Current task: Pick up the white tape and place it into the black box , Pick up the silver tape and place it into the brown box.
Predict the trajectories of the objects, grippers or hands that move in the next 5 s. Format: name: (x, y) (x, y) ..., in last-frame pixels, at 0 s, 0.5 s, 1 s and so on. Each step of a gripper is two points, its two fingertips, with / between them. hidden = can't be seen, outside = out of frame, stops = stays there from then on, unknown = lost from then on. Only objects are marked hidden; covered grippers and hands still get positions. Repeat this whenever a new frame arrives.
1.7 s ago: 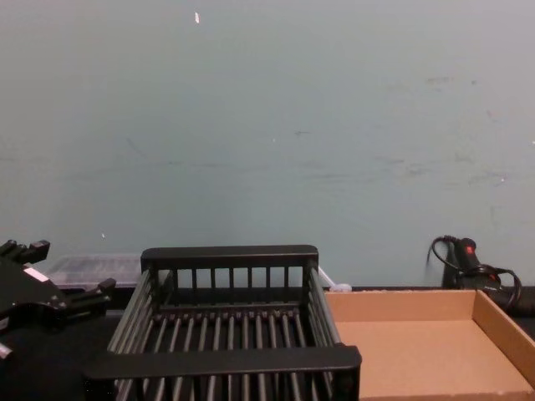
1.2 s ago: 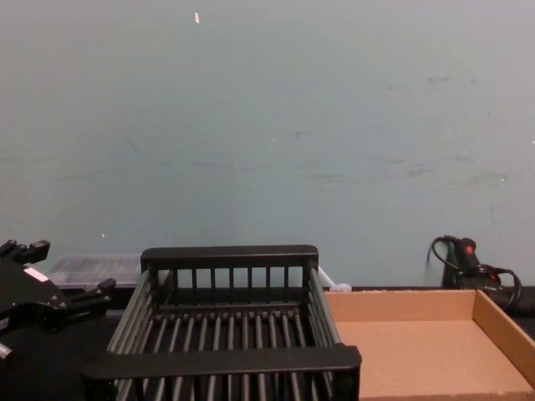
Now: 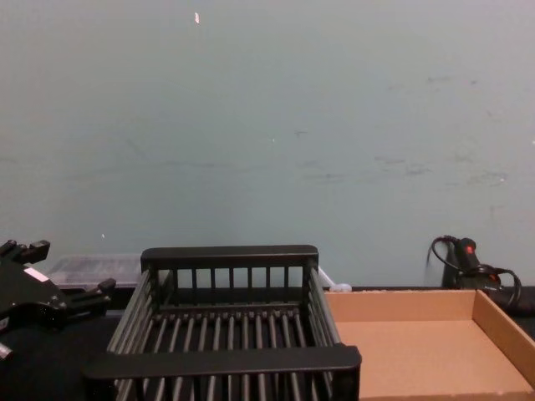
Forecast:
white tape roll: hidden hidden hidden (517, 366) (467, 328) (403, 297) (339, 279) (294, 275) (277, 295) (274, 331) (272, 359)
right gripper: outside outside outside outside (484, 305)/(489, 301) (418, 275)/(423, 271) (354, 257)/(359, 253) (311, 253)/(316, 250) (292, 255)/(305, 245) (285, 259)/(311, 239) (279, 263)/(317, 234)

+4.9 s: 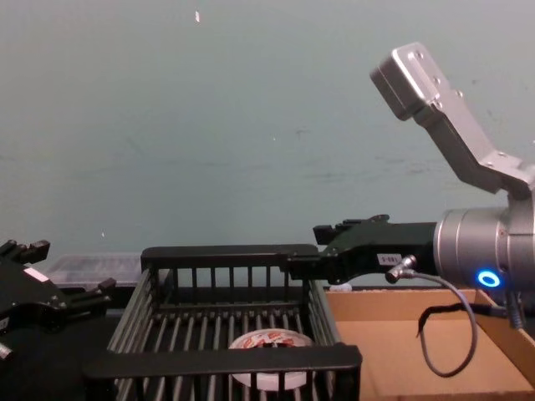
right gripper: (279, 262)/(316, 235) (277, 264)/(323, 232) (297, 277)/(348, 241) (352, 308)/(401, 266) (391, 356)/(442, 318) (400, 399)/(456, 372) outside outside outside outside outside

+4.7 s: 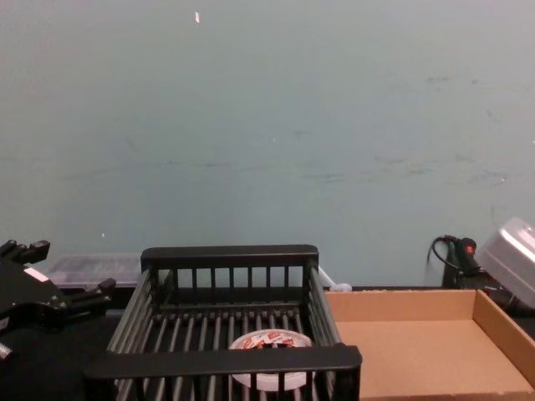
silver tape roll: hidden hidden hidden hidden hidden (436, 345) (432, 329) (431, 327) (435, 349) (435, 366) (430, 368)
right gripper: outside outside outside outside outside (435, 330)/(450, 320) (432, 314)/(447, 306) (431, 313)/(446, 305) (422, 319)/(453, 302) (413, 323)/(461, 297) (411, 324)/(466, 293)

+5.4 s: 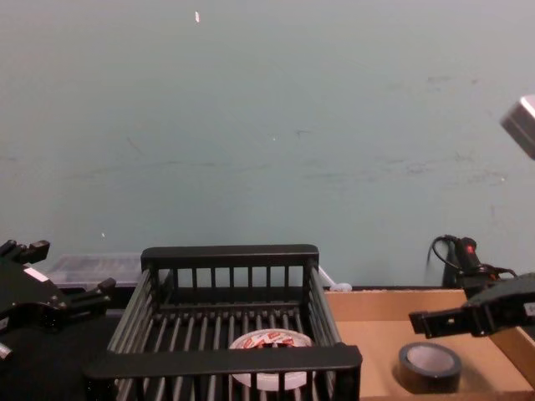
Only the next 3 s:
right gripper: (412, 322)/(467, 292) (451, 265)/(517, 231) (486, 294)/(533, 259) (489, 301)/(533, 267) stops

